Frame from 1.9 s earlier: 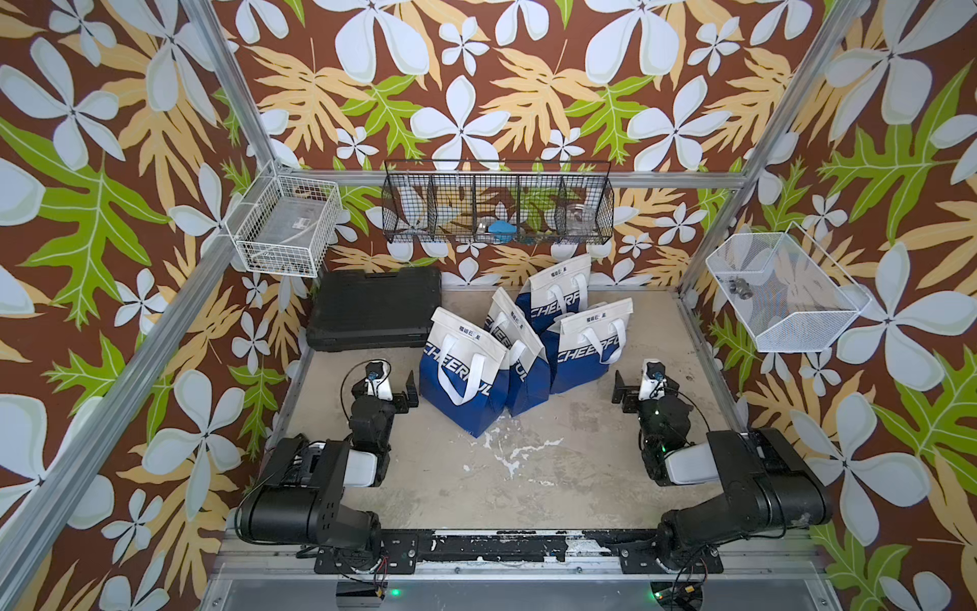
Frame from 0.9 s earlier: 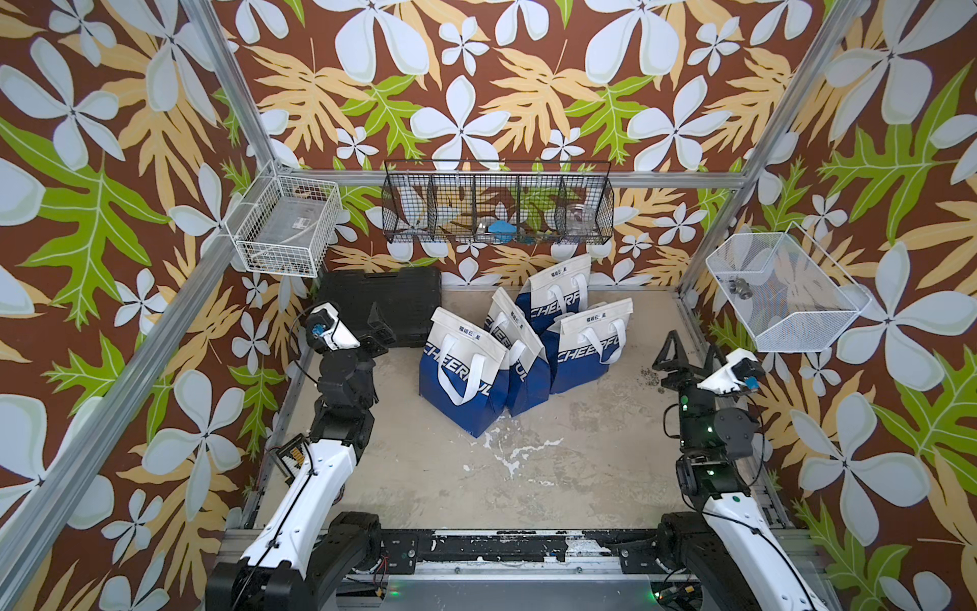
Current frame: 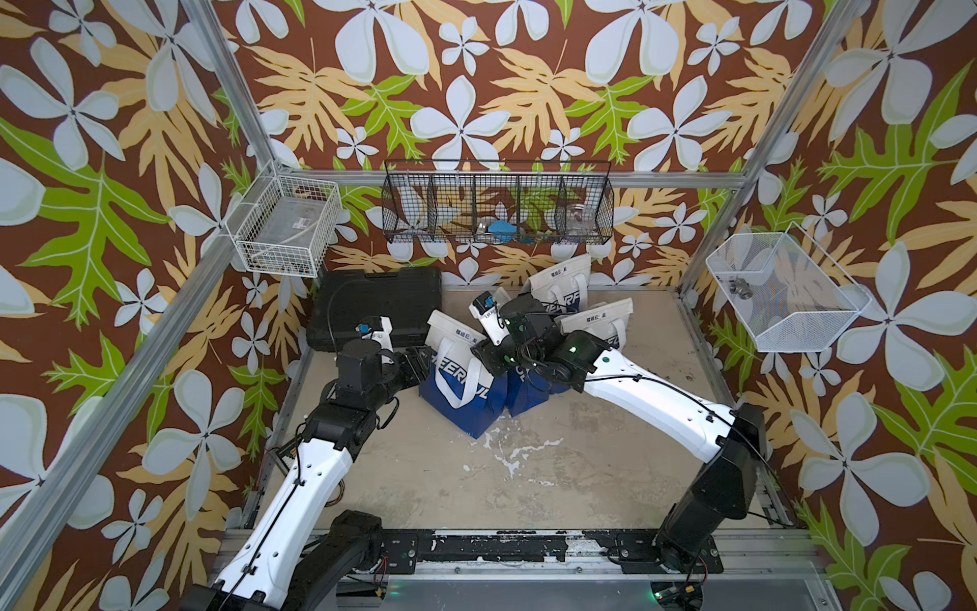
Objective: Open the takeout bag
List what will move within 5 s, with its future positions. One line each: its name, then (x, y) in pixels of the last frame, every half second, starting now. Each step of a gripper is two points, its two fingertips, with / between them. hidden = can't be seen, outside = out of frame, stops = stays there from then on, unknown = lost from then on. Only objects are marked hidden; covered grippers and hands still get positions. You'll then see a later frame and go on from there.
blue and white takeout bag: (464, 374) (477, 390) (494, 408) (496, 412) (495, 421) (491, 428) (488, 427) (485, 425) (485, 432) (492, 440) (481, 427)
robot's left gripper: (412, 357)/(431, 350) (419, 359)/(436, 354) (452, 383)/(459, 384) (449, 382)/(460, 387) (464, 394)/(470, 399) (464, 398)/(465, 398) stops
robot's right gripper: (472, 351)/(486, 341) (490, 368)/(491, 367) (523, 384)/(523, 383) (520, 396)/(521, 395) (520, 400)/(520, 399) (520, 385)/(531, 374) (484, 396)/(505, 374) (465, 392)/(484, 370) (461, 381)/(474, 367) (468, 379)/(468, 378) (480, 369)/(480, 368)

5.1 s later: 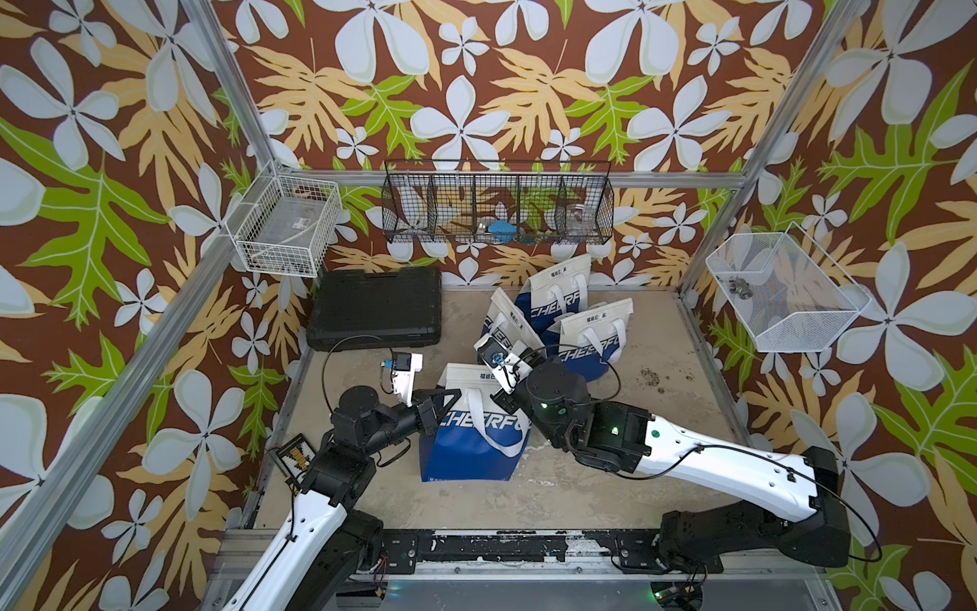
blue and white takeout bag: (478, 423) (476, 423) (471, 418) (478, 432) (483, 436) (481, 423) (478, 407) (475, 392) stops
robot's left gripper: (460, 392)/(460, 392) (459, 391)/(460, 391) (456, 388)/(456, 388) (458, 391)/(458, 391) (458, 393)/(458, 393) (458, 393)/(458, 393) (452, 381)/(452, 381) (429, 382)/(447, 384) (452, 396)/(464, 388) (472, 395)/(486, 384) (474, 393)/(488, 379)
robot's right gripper: (492, 352)/(493, 352) (454, 402)/(473, 372) (445, 390)/(455, 373) (458, 373)/(471, 356) (451, 379)/(460, 364) (451, 372)/(452, 371) (485, 335)/(485, 334) (471, 348)/(472, 347) (473, 352)/(473, 352) (472, 362)/(472, 362) (464, 373)/(465, 372)

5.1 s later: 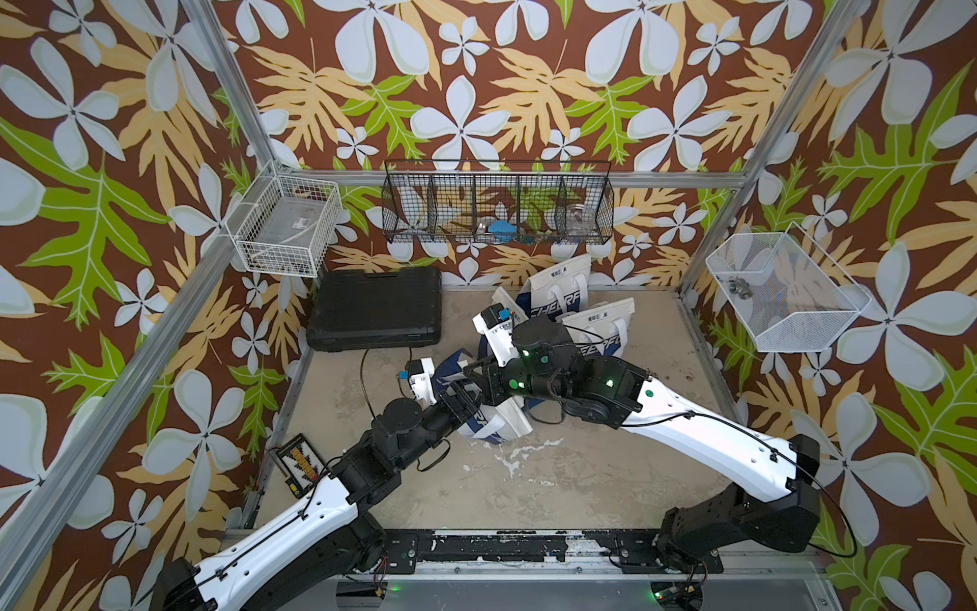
blue and white takeout bag: (481, 397) (474, 384) (481, 405) (488, 414) (493, 414) (498, 411) (493, 410) (490, 408) (477, 390) (468, 411) (465, 402)
robot's left gripper: (474, 393)/(489, 379) (483, 381)/(489, 375) (482, 382)/(487, 377) (497, 404)/(506, 400) (507, 385)/(510, 384) (499, 372)/(499, 372) (499, 371)/(499, 371) (497, 375)/(497, 375) (476, 369)/(476, 369) (471, 370)/(471, 370) (466, 372)/(466, 372)
robot's right gripper: (463, 373)/(464, 373) (458, 370)/(458, 370) (470, 369)/(471, 368) (468, 361)/(469, 361) (467, 370)/(468, 370) (523, 390)/(554, 368) (535, 412)/(558, 393) (525, 404)/(526, 404) (529, 414)/(529, 413) (493, 441)/(519, 409) (484, 390)/(511, 359)

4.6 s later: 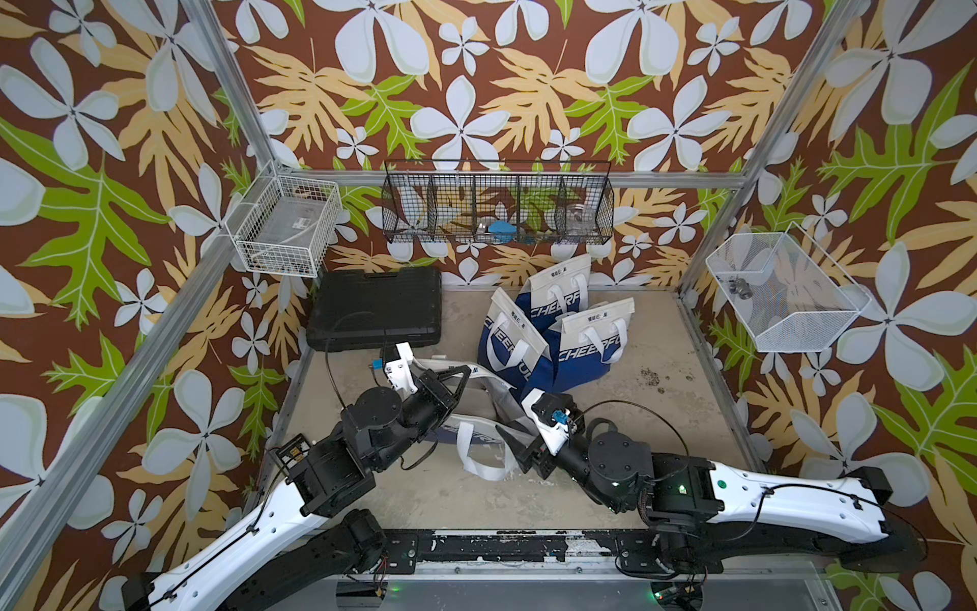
blue and white takeout bag: (466, 409) (465, 400) (455, 389) (405, 378) (398, 372) (409, 367) (414, 371) (397, 341) stops
blue and white takeout bag: (516, 354) (516, 354) (516, 354) (516, 354) (516, 354) (516, 354) (516, 354) (516, 354) (523, 368) (519, 402) (516, 421)
robot's left gripper: (468, 370)/(468, 369) (465, 373)/(466, 373) (425, 383)/(447, 361) (400, 398)/(425, 376) (394, 399)/(424, 379) (457, 418)/(486, 409) (470, 400)/(493, 394) (421, 380)/(445, 370) (442, 409)/(464, 401) (447, 387)/(469, 379) (460, 404)/(481, 404)
robot's right gripper: (497, 425)/(528, 391) (478, 385)/(502, 355) (452, 341)/(453, 340) (439, 321)/(439, 321) (404, 331)/(418, 329) (441, 284)/(477, 273) (521, 374)/(557, 362) (513, 340)/(538, 330) (535, 349)/(536, 349) (533, 391)/(533, 390) (531, 379)/(549, 363)

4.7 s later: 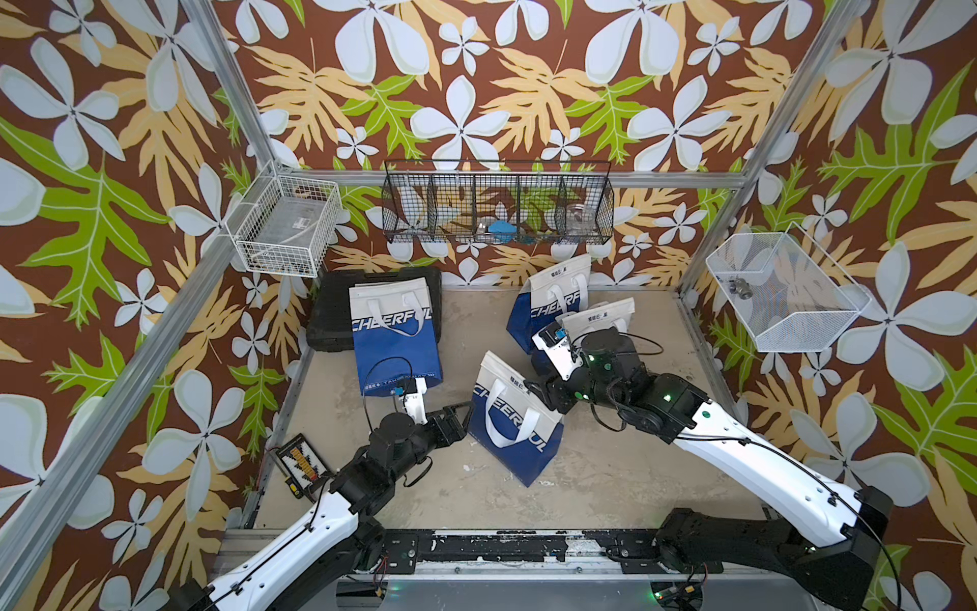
blue and white takeout bag: (513, 419) (518, 423) (524, 427) (528, 431) (528, 434) (537, 432) stops
robot's left gripper: (450, 411)/(473, 405) (464, 396)/(488, 398) (470, 389)/(494, 396) (487, 399)/(492, 402) (492, 414)/(497, 418) (503, 418)/(504, 418) stops
robot's right gripper: (525, 383)/(542, 367) (539, 404)/(558, 387) (543, 448)/(564, 435) (561, 411)/(581, 405) (544, 419)/(567, 404) (512, 415)/(536, 390) (515, 402)/(532, 386) (520, 395)/(533, 383) (509, 402)/(517, 393) (516, 387)/(517, 386) (522, 391)/(528, 382)

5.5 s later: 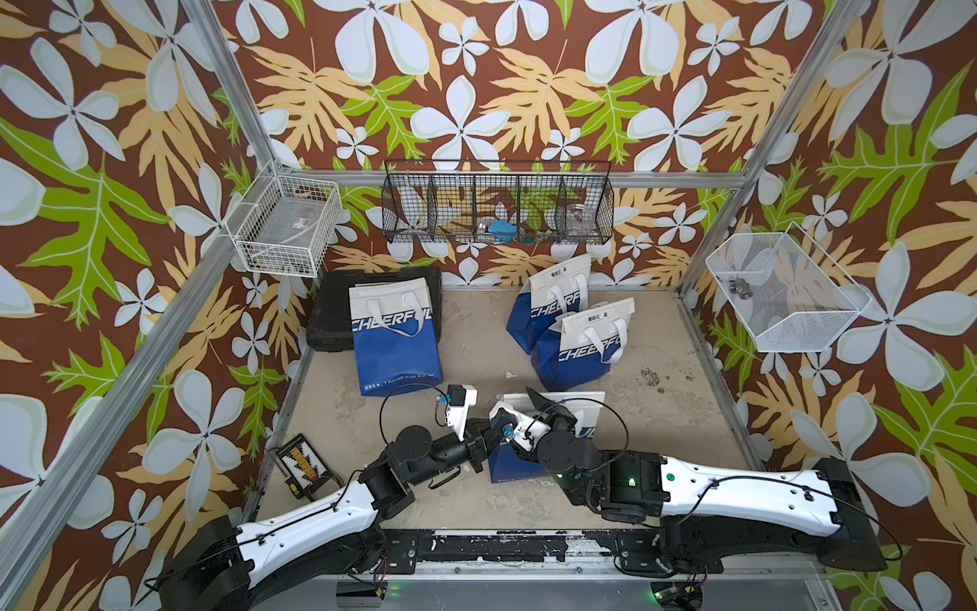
robot's left gripper: (511, 423)/(512, 424) (513, 423)/(513, 423) (513, 424)/(513, 424) (510, 425)/(511, 425) (504, 413)/(515, 423) (495, 414)/(507, 418) (487, 417)/(499, 413) (496, 419)/(506, 413) (486, 417)/(495, 410) (498, 422)/(506, 414) (504, 417)/(510, 409)
robot's right gripper: (511, 411)/(527, 390) (517, 395)/(520, 391) (513, 403)/(514, 401) (529, 373)/(530, 372) (528, 387)/(555, 367) (522, 458)/(543, 438) (517, 438)/(528, 430) (518, 438)/(518, 438) stops

